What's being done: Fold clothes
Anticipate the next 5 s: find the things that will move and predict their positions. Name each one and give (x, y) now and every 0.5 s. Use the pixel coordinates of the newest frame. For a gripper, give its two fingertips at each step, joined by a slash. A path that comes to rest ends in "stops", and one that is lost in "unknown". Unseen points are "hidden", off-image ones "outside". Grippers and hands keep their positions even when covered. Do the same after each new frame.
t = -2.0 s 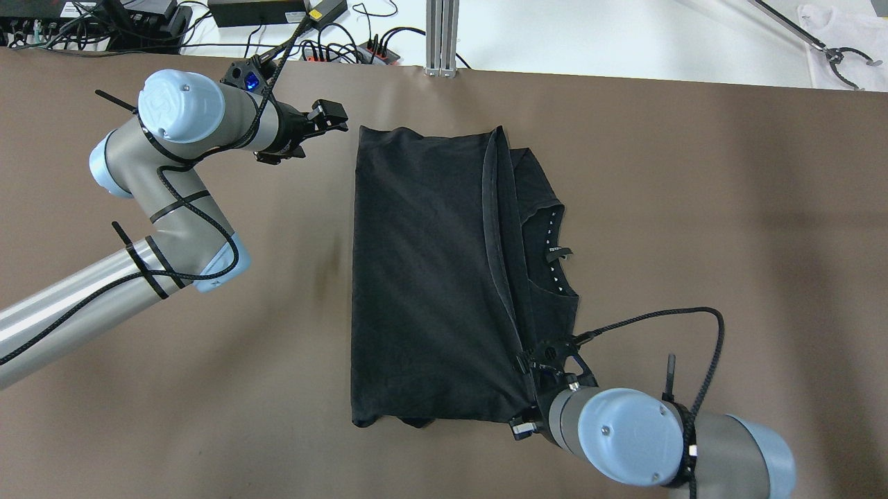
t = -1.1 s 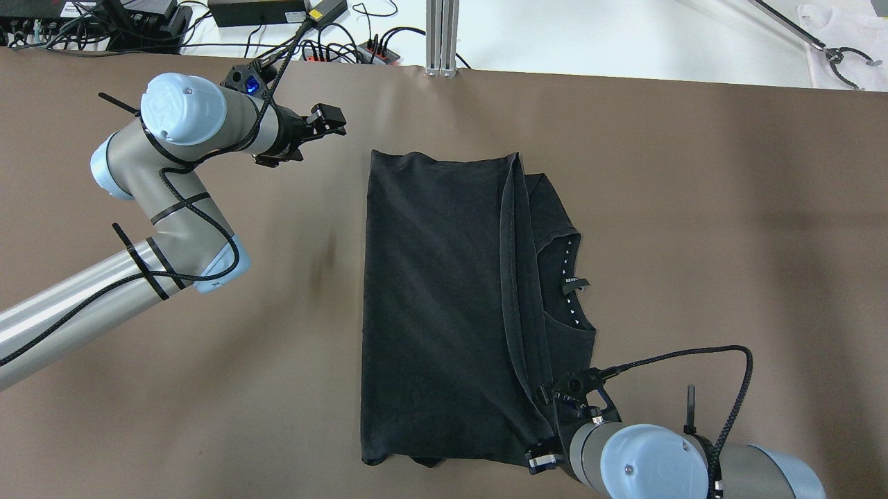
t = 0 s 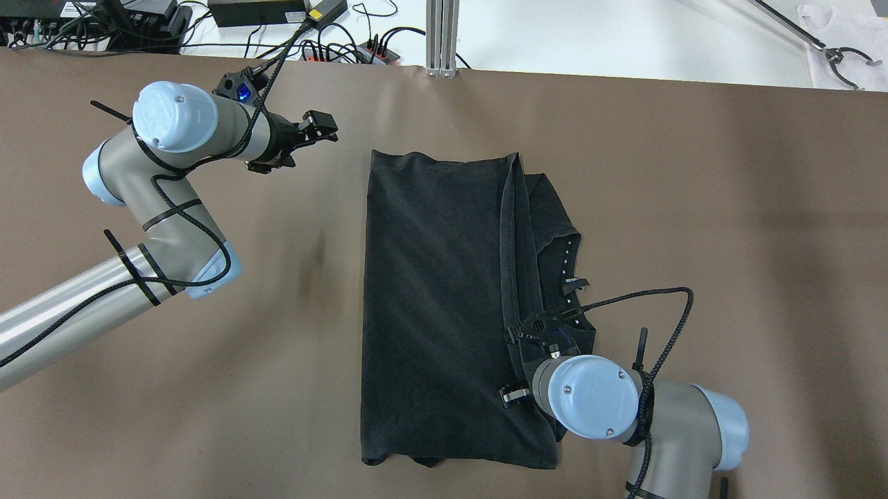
black T-shirt: (466, 309) (466, 309) (466, 309) (466, 309) (472, 313) (481, 320) stops
robot's left gripper: (296, 161)/(335, 138) (296, 162)/(335, 139) (295, 163)/(334, 140) (298, 166)/(336, 144) (299, 167)/(338, 145) (299, 168)/(338, 145) (300, 168)/(338, 145) (297, 170)/(335, 147) (289, 174)/(327, 151) (281, 177)/(319, 154) (279, 177)/(318, 154)
robot's right gripper: (516, 386)/(560, 371) (519, 380)/(542, 372) (515, 380)/(537, 372) (527, 379)/(527, 379) (550, 373)/(550, 373) (577, 380)/(577, 380) (570, 375)/(588, 368) (529, 323)/(577, 307) (533, 270)/(577, 255) (553, 248)/(597, 235) (544, 290)/(591, 299)

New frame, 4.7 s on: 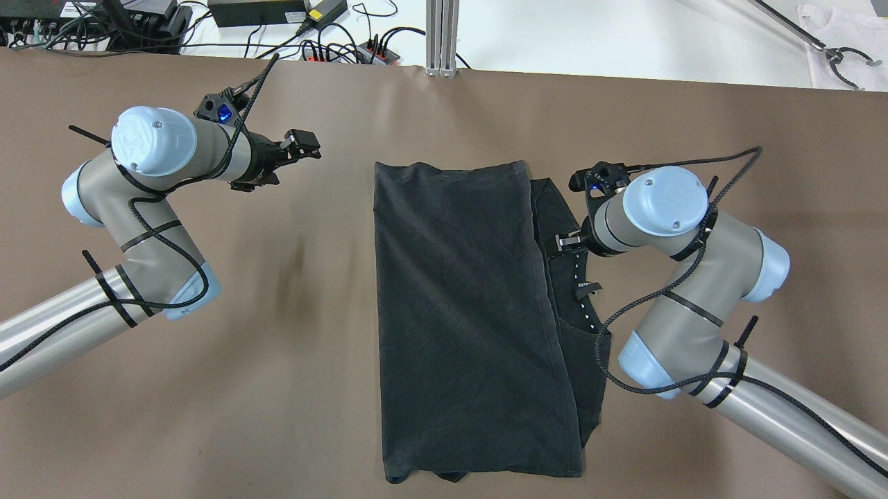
black T-shirt: (483, 322) (483, 322) (483, 322) (483, 322) (483, 322) (483, 322) (486, 326) (485, 336) (484, 346) stops
robot's left gripper: (280, 178)/(318, 154) (279, 177)/(318, 153) (282, 176)/(321, 153) (288, 179)/(327, 157) (290, 178)/(328, 156) (291, 177)/(329, 154) (294, 177)/(333, 154) (297, 179)/(335, 155) (295, 278)/(333, 250) (340, 450)/(380, 422) (345, 489)/(379, 466)
robot's right gripper: (559, 250)/(605, 242) (542, 312)/(587, 327) (554, 350)/(590, 376) (561, 389)/(593, 416) (563, 414)/(593, 438) (567, 425)/(595, 447) (575, 436)/(577, 437) (567, 442)/(569, 443) (557, 475)/(559, 476) (553, 486)/(555, 487) (551, 484)/(553, 485)

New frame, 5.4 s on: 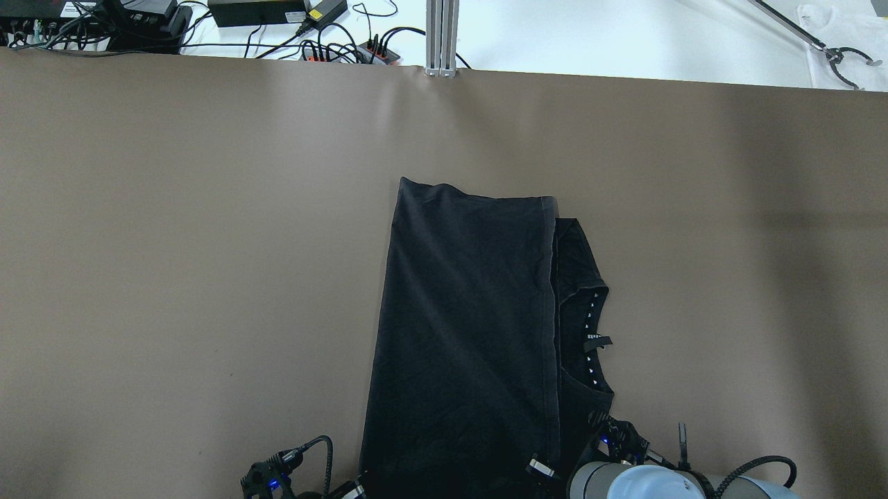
black T-shirt: (486, 351) (485, 352) (483, 345) (481, 318) (483, 284) (480, 263) stops
robot's left gripper: (350, 491)/(376, 474) (360, 489)/(370, 482) (362, 489)/(364, 488) (374, 370)/(376, 369) (382, 243)/(383, 242) (384, 177)/(392, 169) (360, 162)/(391, 132) (367, 155)/(401, 121) (358, 138)/(392, 102) (324, 123)/(358, 84) (322, 124)/(357, 84)
robot's right gripper: (551, 482)/(553, 483) (550, 482)/(551, 483) (546, 470)/(548, 471) (558, 366)/(560, 368) (560, 277)/(562, 278) (542, 214)/(549, 219) (552, 164)/(582, 178) (567, 156)/(610, 172) (508, 230)/(555, 236) (466, 263)/(513, 262) (475, 250)/(519, 246)

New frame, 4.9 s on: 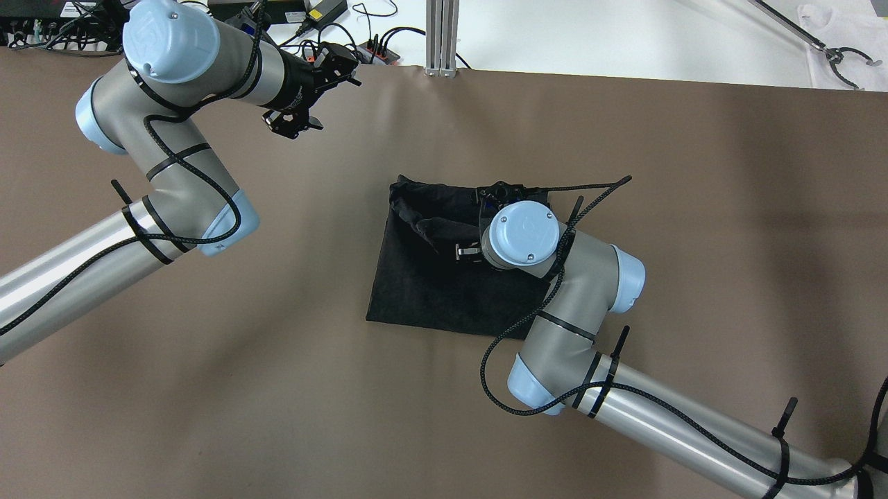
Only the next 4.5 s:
robot's left gripper: (323, 123)/(357, 83) (321, 126)/(356, 87) (321, 129)/(356, 90) (322, 130)/(357, 91) (322, 131)/(357, 92) (320, 132)/(355, 94) (315, 134)/(349, 96) (305, 132)/(340, 94) (210, 103)/(253, 79) (3, 55)/(59, 70)
robot's right gripper: (470, 256)/(515, 253) (497, 207)/(540, 205) (496, 175)/(540, 177) (460, 208)/(506, 207) (445, 224)/(490, 217) (454, 192)/(498, 185) (459, 159)/(502, 157) (471, 129)/(516, 130) (558, 125)/(602, 118) (731, 120)/(775, 95)

